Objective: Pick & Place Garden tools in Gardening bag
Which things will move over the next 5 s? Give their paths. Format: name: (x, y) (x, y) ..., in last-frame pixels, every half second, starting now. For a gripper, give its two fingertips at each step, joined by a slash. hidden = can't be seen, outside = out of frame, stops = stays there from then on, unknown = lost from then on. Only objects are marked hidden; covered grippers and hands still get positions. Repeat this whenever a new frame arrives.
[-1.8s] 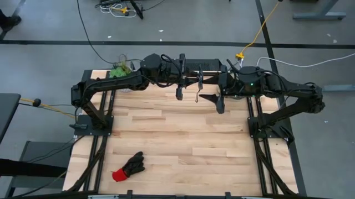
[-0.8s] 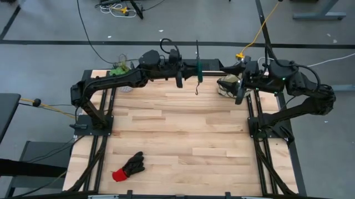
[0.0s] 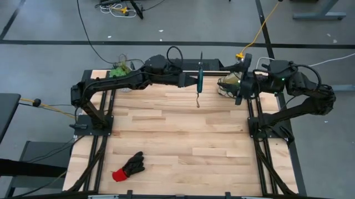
green-handled garden tool: (200, 74) (199, 77) (200, 79) (201, 78) (201, 82) (201, 83) (201, 83) (201, 81) (201, 80) (204, 77) (208, 74)
robot's left gripper: (201, 82)/(201, 82) (199, 84)/(200, 84) (200, 87)/(200, 87) (201, 86)/(201, 85) (201, 90)/(201, 89) (201, 90)/(201, 89) (201, 90)/(201, 89) (201, 89)/(201, 88) (202, 87)/(202, 86) (201, 86)/(201, 85) (199, 82)/(199, 80)
robot's right gripper: (218, 83)/(220, 69) (210, 87)/(208, 77) (204, 81)/(202, 73) (203, 86)/(201, 80) (201, 86)/(199, 81) (198, 86)/(197, 81) (198, 87)/(197, 84) (199, 85)/(198, 84) (199, 83)/(199, 83) (200, 81)/(200, 80) (206, 76)/(206, 75)

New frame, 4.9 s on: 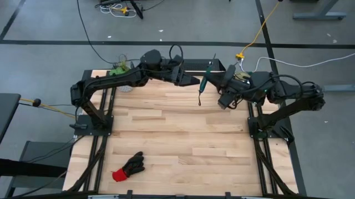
green-handled garden tool: (207, 75) (209, 71) (210, 67) (210, 65) (210, 66) (210, 66) (209, 65) (211, 63) (212, 63) (214, 64) (218, 66)
robot's left gripper: (200, 83)/(199, 81) (198, 72)/(198, 72) (198, 71)/(198, 72) (198, 70)/(198, 72) (196, 69)/(195, 72) (186, 64)/(186, 66) (184, 64)/(184, 64) (184, 64)/(184, 64) (184, 64)/(184, 64) (184, 64)/(184, 64) (178, 63)/(178, 63)
robot's right gripper: (205, 76)/(205, 75) (208, 68)/(209, 66) (210, 63)/(211, 61) (212, 63)/(213, 61) (213, 64)/(214, 62) (213, 65)/(213, 64) (210, 59)/(211, 57) (211, 57)/(212, 55) (212, 56)/(213, 55) (214, 58)/(215, 57) (219, 61)/(220, 59)

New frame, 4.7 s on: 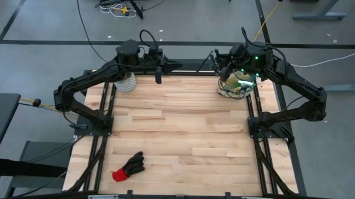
green-handled garden tool: (214, 64) (221, 68) (227, 71) (233, 73) (233, 74) (232, 77) (232, 79) stops
robot's right gripper: (216, 58)/(217, 57) (221, 64)/(222, 63) (229, 69)/(230, 68) (235, 68)/(236, 67) (237, 66)/(238, 65) (235, 70)/(236, 70) (234, 73)/(235, 72) (233, 75)/(236, 74) (231, 78)/(235, 76) (227, 76)/(234, 73) (224, 73)/(229, 68)

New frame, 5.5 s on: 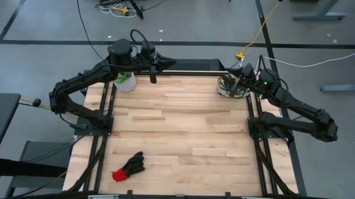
robot's left gripper: (176, 61)/(176, 62) (173, 67)/(173, 67) (171, 87)/(171, 87) (168, 105)/(168, 105) (163, 123)/(163, 123) (156, 145)/(156, 145) (152, 154)/(152, 154) (143, 156)/(143, 160) (142, 154)/(140, 165) (139, 158)/(137, 170) (137, 160)/(136, 172)
robot's right gripper: (221, 75)/(225, 69) (218, 85)/(220, 79) (216, 93)/(217, 85) (212, 96)/(213, 88) stops

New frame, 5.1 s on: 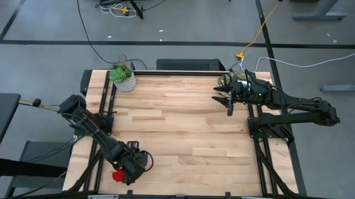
robot's left gripper: (138, 159)/(136, 171) (134, 156)/(132, 167) (132, 156)/(131, 167) (139, 157)/(136, 168) (132, 147)/(127, 158) (136, 150)/(134, 161) (136, 154)/(136, 165) (134, 156)/(134, 166) (133, 157)/(133, 166) (133, 161)/(133, 166) (133, 163)/(133, 165)

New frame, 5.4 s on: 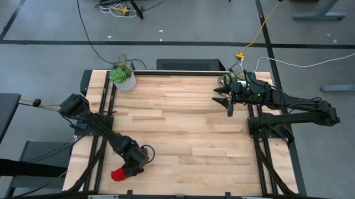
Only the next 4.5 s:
black glove with red cuff: (128, 170) (130, 169) (144, 165) (161, 143) (177, 121) (189, 100) (196, 90) (198, 88) stops
robot's left gripper: (133, 164)/(133, 164) (135, 165)/(135, 166) (147, 161)/(147, 161) (164, 142)/(164, 143) (176, 120)/(176, 121) (186, 97)/(186, 98) (192, 87)/(192, 87) (193, 83)/(193, 84) stops
robot's right gripper: (212, 98)/(214, 91) (212, 98)/(214, 91) (212, 98)/(214, 90) (212, 100)/(213, 92) (213, 98)/(213, 90) (214, 96)/(213, 87) (214, 95)/(214, 87) (217, 93)/(216, 80) (212, 94)/(209, 80) (212, 93)/(209, 80)

